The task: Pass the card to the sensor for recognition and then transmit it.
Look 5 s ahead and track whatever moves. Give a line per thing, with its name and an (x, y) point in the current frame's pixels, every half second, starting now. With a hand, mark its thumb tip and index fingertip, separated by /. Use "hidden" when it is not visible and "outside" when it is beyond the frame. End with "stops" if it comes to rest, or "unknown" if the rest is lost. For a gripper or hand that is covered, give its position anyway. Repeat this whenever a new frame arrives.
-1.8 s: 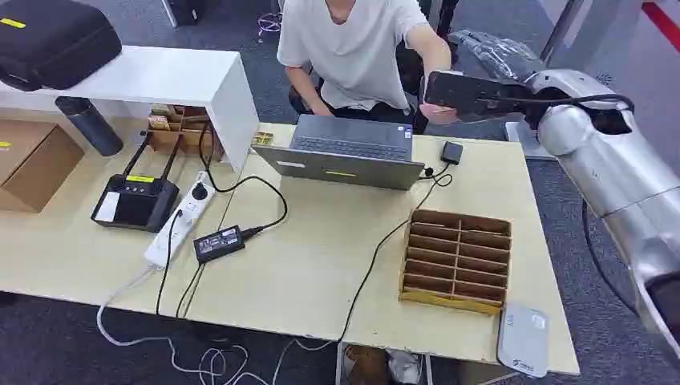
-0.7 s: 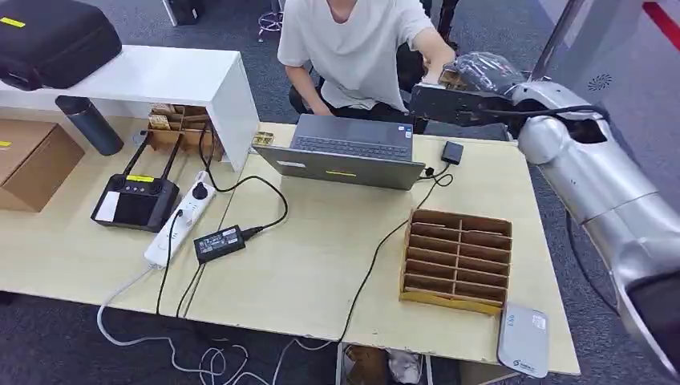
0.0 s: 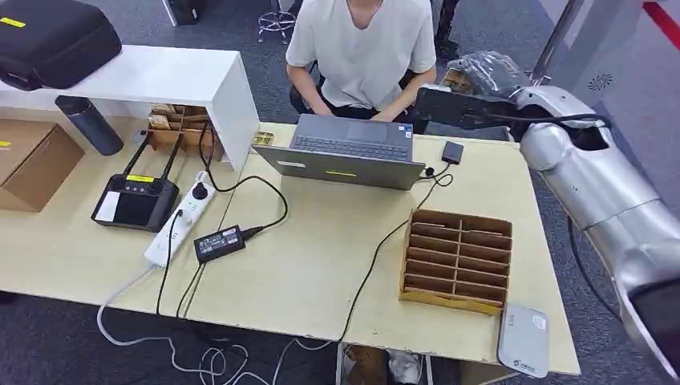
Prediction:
yellow-brown printed card: (458, 83) (502, 119) (513, 129) (540, 154) (601, 213) (588, 236) (547, 269) (538, 283) (542, 293) (548, 303) (540, 316)
five-fingered robot hand: (460, 87)/(452, 78) (510, 124)/(506, 110) (523, 133)/(519, 119) (546, 158)/(544, 144) (599, 217)/(600, 205) (588, 241)/(588, 230) (544, 274)/(542, 263) (534, 287)/(532, 277) (539, 297)/(537, 287) (546, 307)/(543, 296) (538, 323)/(536, 309)
human hand on the left: (336, 117)/(333, 124) (345, 117)/(341, 124) stops

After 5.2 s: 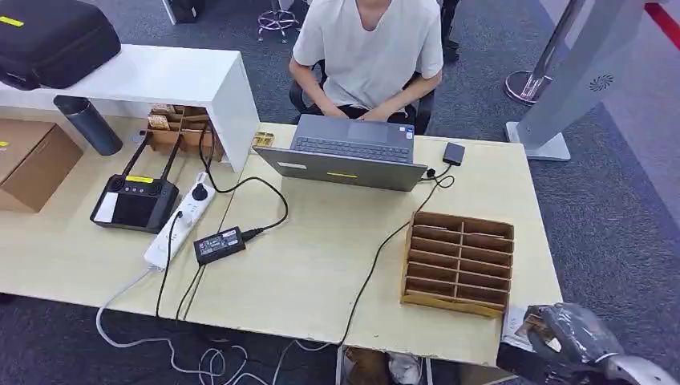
yellow-brown printed card: (534, 324) (526, 336) (522, 338) (519, 338) (505, 300) (474, 210) (443, 120) (402, 76) (348, 100) (294, 124) (261, 138)
five-fingered robot hand: (532, 333)/(531, 318) (524, 342)/(522, 329) (520, 346)/(517, 332) (516, 345)/(514, 330) (502, 308)/(499, 291) (473, 218)/(470, 199) (444, 128)/(441, 106) (421, 80)/(416, 53) (405, 93)/(395, 58) (390, 107)/(374, 64) (397, 134)/(378, 81)
human hand on the left: (350, 118)/(346, 126) (350, 118)/(346, 126) (350, 118)/(346, 126) (349, 118)/(346, 126) (347, 118)/(344, 125) (345, 118)/(341, 125) (342, 117)/(339, 125) (339, 117)/(336, 125) stops
human hand on the right: (358, 118)/(359, 127) (358, 118)/(359, 127) (358, 118)/(359, 127) (358, 118)/(359, 127) (367, 112)/(368, 121) (390, 96)/(389, 109) (412, 80)/(411, 96) (404, 78)/(401, 95) (350, 99)/(344, 113) (295, 120)/(287, 131) (261, 131)/(252, 141)

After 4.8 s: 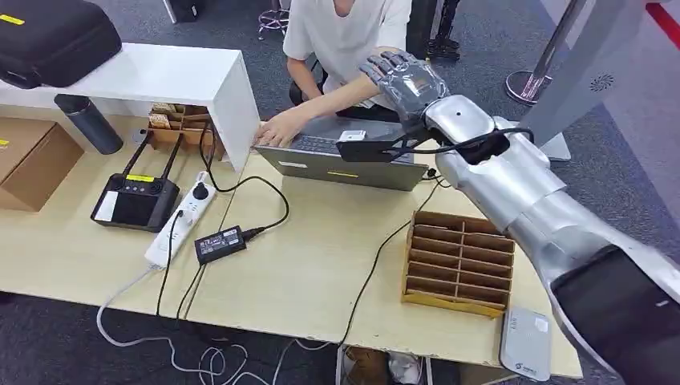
five-fingered robot hand: (380, 115)/(361, 67) (421, 163)/(403, 102) (457, 224)/(442, 150) (456, 238)/(448, 166) (456, 252)/(454, 182) (446, 263)/(445, 197) (453, 281)/(447, 215) (471, 294)/(467, 230) (476, 295)/(475, 231) (478, 281)/(475, 239) (479, 266)/(475, 252)
human hand on the left: (336, 118)/(331, 126) (336, 118)/(331, 126) (339, 117)/(335, 126) (345, 118)/(341, 126) (351, 118)/(346, 126) (344, 117)/(341, 126) stops
human hand on the right: (262, 132)/(253, 141) (259, 131)/(251, 140) (330, 79)/(331, 90) (344, 98)/(346, 107) (357, 117)/(360, 124) (350, 115)/(351, 122) stops

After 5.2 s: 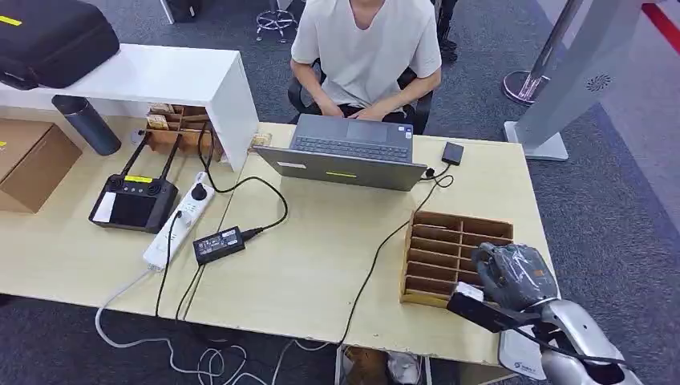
yellow-brown printed card: (261, 138) (261, 138) (261, 138) (261, 138) (281, 135) (378, 119) (499, 177) (487, 227) (486, 244) hidden hidden
five-fingered robot hand: (480, 263)/(475, 257) (482, 263)/(477, 258) (465, 269)/(461, 231) (439, 270)/(436, 200) (414, 269)/(406, 197) (400, 272)/(388, 201) (398, 271)/(390, 205) (400, 267)/(393, 202) (401, 257)/(397, 193) (404, 241)/(407, 174) (415, 238)/(414, 172)
human hand on the right: (350, 115)/(351, 122) (354, 117)/(355, 124) (343, 116)/(342, 123) (286, 114)/(275, 123) (284, 130)/(274, 140) (378, 109)/(375, 122) (507, 173)/(518, 179) (500, 226)/(506, 235) (487, 209)/(494, 223) (425, 99)/(424, 111) (358, 95)/(355, 103)

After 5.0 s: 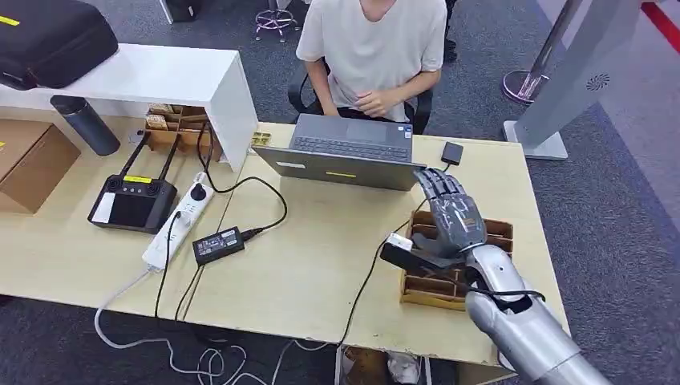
wooden slotted organizer: (456, 261) (456, 261) (456, 261) (459, 272) (462, 287) stops
beige printed card: hidden hidden hidden hidden (433, 235) (434, 239) (437, 251) stops
five-fingered robot hand: (415, 238)/(414, 172) (427, 248)/(431, 185) (432, 250)/(437, 186) (442, 236)/(441, 218) (446, 233)/(442, 224) (447, 232)/(442, 224) (450, 221)/(443, 215) (456, 171)/(445, 172) (458, 163)/(452, 143) (455, 183)/(460, 123) (476, 217)/(487, 148)
human hand on the right: (358, 95)/(355, 103) (357, 117)/(358, 124) stops

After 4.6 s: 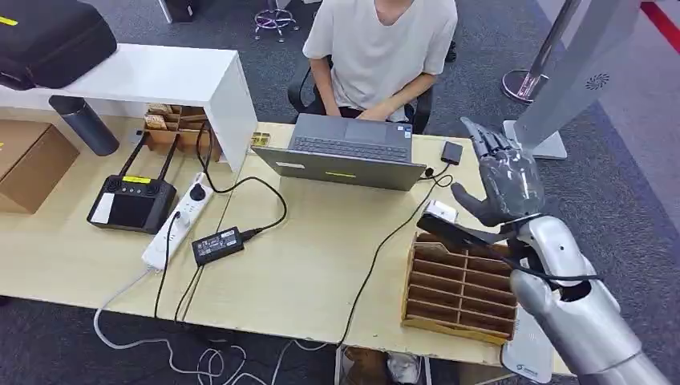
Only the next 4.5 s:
five-fingered robot hand: (455, 187)/(462, 119) (482, 225)/(493, 155) (509, 263)/(524, 191) (515, 279)/(526, 208) (492, 295)/(482, 222) (488, 290)/(476, 220) (484, 285)/(469, 217) (482, 284)/(465, 217) (486, 294)/(471, 227) (489, 299)/(475, 232)

